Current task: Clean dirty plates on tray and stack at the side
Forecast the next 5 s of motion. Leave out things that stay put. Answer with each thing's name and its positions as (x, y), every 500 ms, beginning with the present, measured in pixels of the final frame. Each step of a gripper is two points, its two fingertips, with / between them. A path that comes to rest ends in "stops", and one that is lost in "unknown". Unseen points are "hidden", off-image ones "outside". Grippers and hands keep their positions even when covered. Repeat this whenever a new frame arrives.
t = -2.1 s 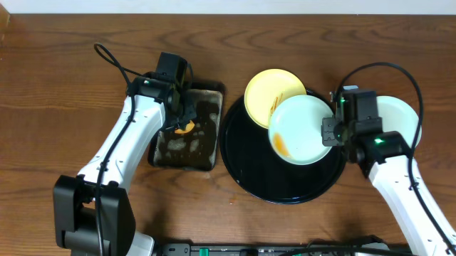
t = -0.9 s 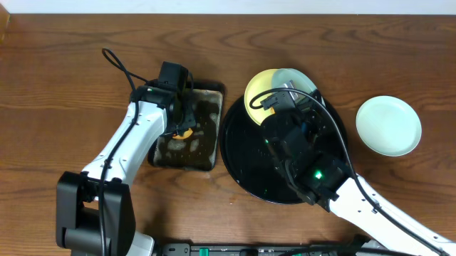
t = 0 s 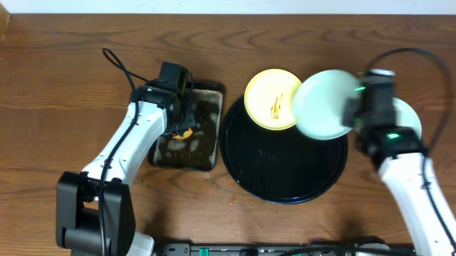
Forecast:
light green plate: (327, 105) (389, 112) (386, 123) stops
yellow plate: (276, 99) (276, 99) (276, 99) (276, 99) (276, 99) (276, 99) (275, 111) (275, 130) (270, 134) (269, 136) (269, 138)
orange and green sponge: (182, 124) (182, 124) (182, 124) (182, 124) (182, 124) (182, 124) (196, 119) (218, 110) (269, 128) (281, 139) (273, 142)
robot's left gripper: (179, 125)/(180, 125) (179, 125)/(180, 125) (179, 125)/(180, 125) (179, 125)/(180, 125) (179, 125)/(180, 125) (179, 125)/(180, 125) (179, 125)/(180, 125) (215, 112)/(216, 112) (266, 130)/(268, 131) (280, 143)/(282, 144) (268, 141)/(269, 141)
robot's right gripper: (370, 104)/(370, 104) (425, 126)/(425, 126) (419, 122)/(427, 130) (359, 96)/(371, 102) (314, 87)/(327, 87) (305, 97)/(310, 98) (305, 118)/(305, 118) (305, 130)/(305, 130) (299, 132)/(299, 132) stops

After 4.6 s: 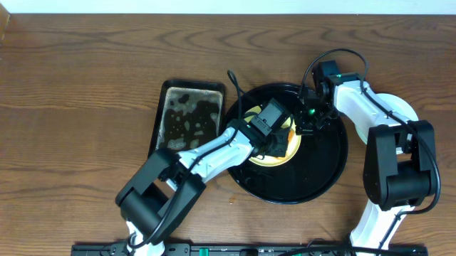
yellow plate: (269, 136) (269, 139) (269, 141) (268, 134) (269, 129) (282, 134) (291, 135) (290, 134) (281, 137) (274, 134) (268, 131)
orange and green sponge: (283, 142) (271, 142) (261, 144) (252, 130) (257, 119) (264, 121) (231, 110) (187, 116) stops
robot's left gripper: (279, 146)/(280, 146) (262, 137)/(264, 137) (255, 152)/(256, 152) (240, 131)/(241, 131) (250, 119)/(251, 119) (259, 127)/(261, 128) (228, 106)/(230, 107) (185, 115)/(186, 115) stops
robot's right gripper: (298, 132)/(298, 132) (299, 134)/(299, 134) (299, 135)/(299, 135) (299, 136)/(299, 136) (300, 135)/(300, 135) (317, 139)/(317, 139) (324, 138)/(325, 139) (317, 134)/(323, 134) (309, 134)/(313, 134) (303, 136)/(303, 136) (297, 132)/(297, 132)

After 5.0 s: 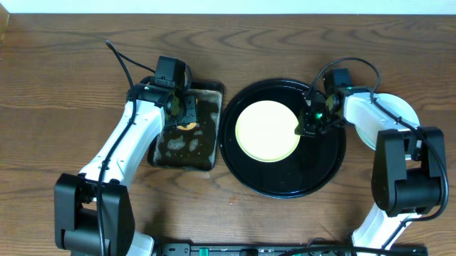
yellow plate: (268, 131) (292, 114) (314, 102) (318, 97) (316, 97) (315, 98) stops
orange and green sponge: (187, 116) (189, 114) (194, 118) (192, 122) (188, 116) (191, 121) (192, 124) (187, 117) (186, 118) (191, 117) (198, 120)
robot's left gripper: (184, 115)/(185, 115) (184, 115)/(185, 114) (191, 119)/(192, 119) (188, 125)/(189, 125) (185, 123)/(187, 122) (189, 120)/(190, 120) (189, 127)/(191, 127) (181, 106)/(182, 106) (184, 123)/(185, 123) (186, 118)/(188, 118) (201, 126)/(202, 125)
robot's right gripper: (297, 132)/(297, 132) (315, 113)/(315, 113) (353, 99)/(353, 99) (347, 92)/(347, 92) (344, 92)/(344, 92) (342, 91)/(342, 91) stops

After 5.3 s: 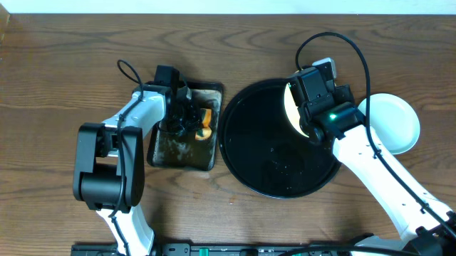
yellow plate: (313, 101) (313, 101) (309, 101) (326, 92) (333, 87) (335, 94) (369, 106) (389, 113) (388, 118) (388, 122) (388, 122)
orange and green sponge: (203, 124) (185, 114) (180, 129) stops
robot's left gripper: (200, 127)/(201, 127) (182, 117)/(183, 117) (174, 132)/(183, 130) (165, 120)/(185, 116) (161, 113)/(182, 109) (157, 120)/(178, 115) (157, 122)/(178, 117) (157, 122)/(178, 118) (156, 122)/(177, 117) (152, 137)/(179, 134) (148, 149)/(176, 146)
robot's right gripper: (339, 94)/(339, 94) (339, 94)/(339, 94) (336, 94)/(336, 94) (355, 90)/(355, 90) (360, 87)/(360, 87) (358, 96)/(358, 96) (410, 113)/(410, 113) (423, 133)/(425, 135) (388, 114)/(409, 130) (324, 119)/(356, 123) (332, 119)/(368, 122)

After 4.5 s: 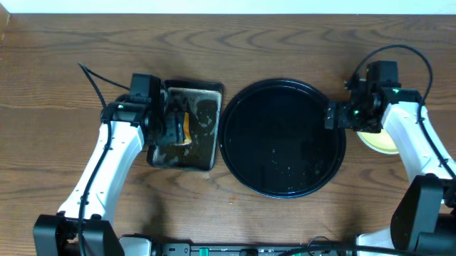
robot's left gripper: (152, 137)/(179, 134) (148, 149)/(176, 146) (138, 153)/(169, 150) stops
robot's right gripper: (324, 119)/(356, 123) (332, 119)/(368, 122) (335, 134)/(374, 136) (335, 134)/(373, 136) (338, 136)/(376, 139) (327, 138)/(367, 135) (329, 143)/(370, 138) (324, 149)/(363, 143) stops

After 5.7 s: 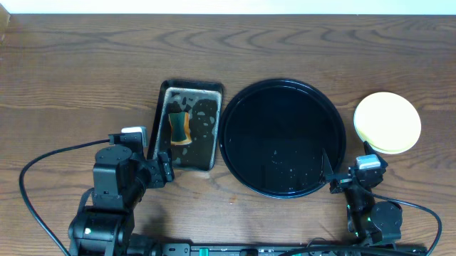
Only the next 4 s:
robot's left gripper: (138, 153)/(169, 150) (138, 153)/(169, 150) (138, 153)/(169, 150) (138, 157)/(169, 154) (133, 161)/(163, 158) (129, 143)/(159, 141) (130, 147)/(160, 145) stops

